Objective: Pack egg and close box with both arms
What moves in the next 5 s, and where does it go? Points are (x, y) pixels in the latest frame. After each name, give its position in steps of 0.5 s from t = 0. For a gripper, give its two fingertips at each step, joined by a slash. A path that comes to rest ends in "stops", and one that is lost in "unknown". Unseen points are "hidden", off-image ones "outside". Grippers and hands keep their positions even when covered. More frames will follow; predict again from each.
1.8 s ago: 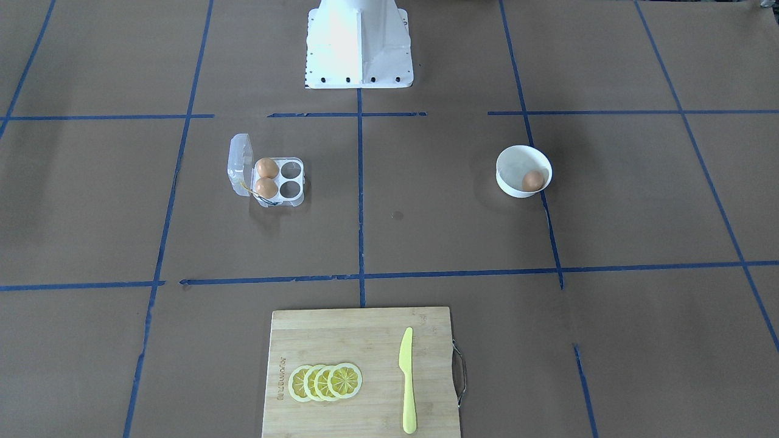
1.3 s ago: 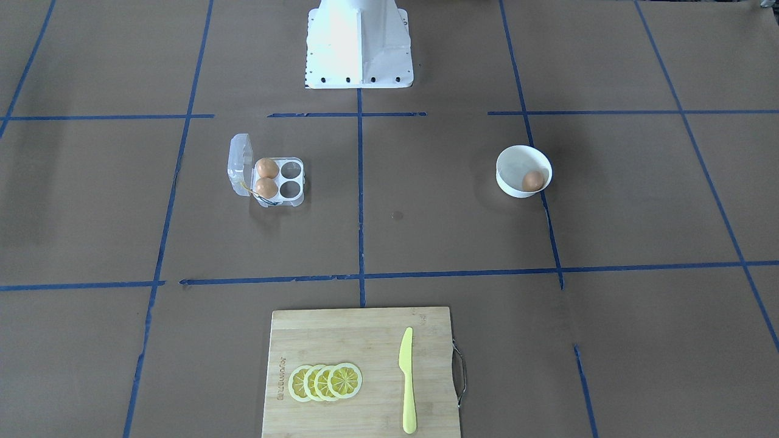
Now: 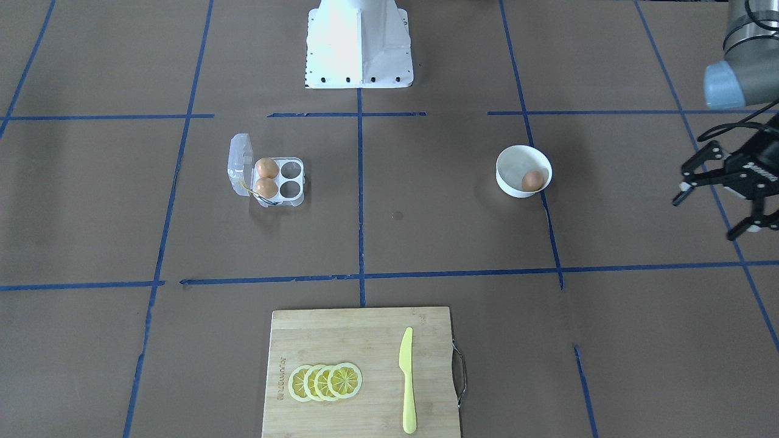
brown egg: (533, 181) (533, 181) (533, 181) (533, 181) (528, 181) (524, 179) (520, 176) (517, 174) (515, 174) (513, 175) (503, 178)
robot's left gripper: (694, 236)/(646, 202) (582, 209)/(545, 178) (547, 189)/(523, 173) (545, 181)/(524, 169) (539, 180)/(519, 168) (536, 182)/(517, 170) (530, 183)/(508, 170) (527, 183)/(506, 170) (526, 184)/(506, 171) (519, 185)/(502, 174) (533, 193)/(516, 179)

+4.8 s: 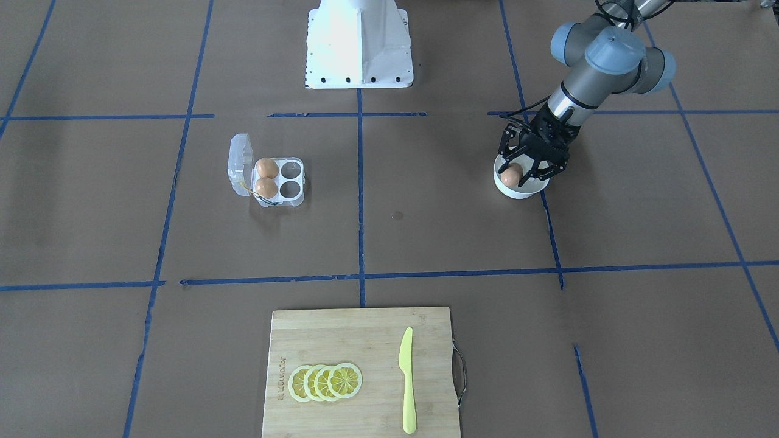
brown egg: (511, 175) (491, 181) (471, 186) (410, 175) (342, 166) (289, 159) (289, 163) stops
robot's left gripper: (522, 187)/(504, 174) (538, 201)/(521, 185) (475, 199)/(462, 180) (371, 179)/(363, 160) (315, 170)/(308, 153) (289, 170)/(281, 154) (284, 171)/(277, 155) (288, 175)/(277, 149) (293, 180)/(278, 148) (327, 190)/(307, 156) (461, 227)/(423, 194)

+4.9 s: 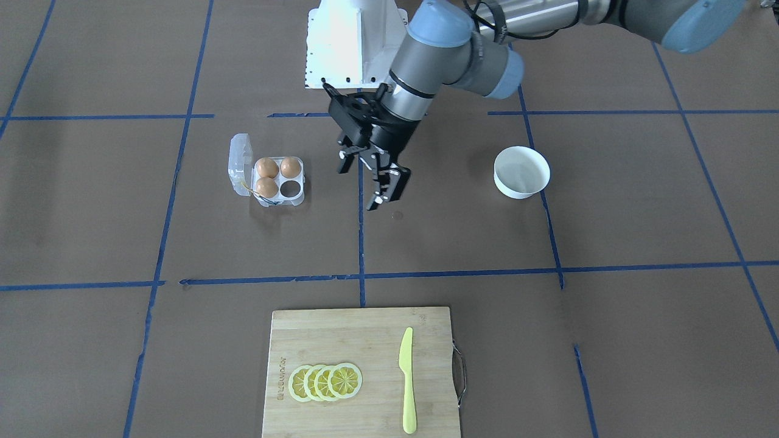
robot's left gripper: (436, 223)/(402, 190) (644, 241)/(584, 216) outside/(769, 229) outside outside outside stops
robot's right gripper: outside outside outside outside outside outside (116, 178)/(110, 178) (244, 177)/(244, 177) (259, 174)/(259, 174) (212, 184)/(212, 184) (60, 192)/(59, 192)

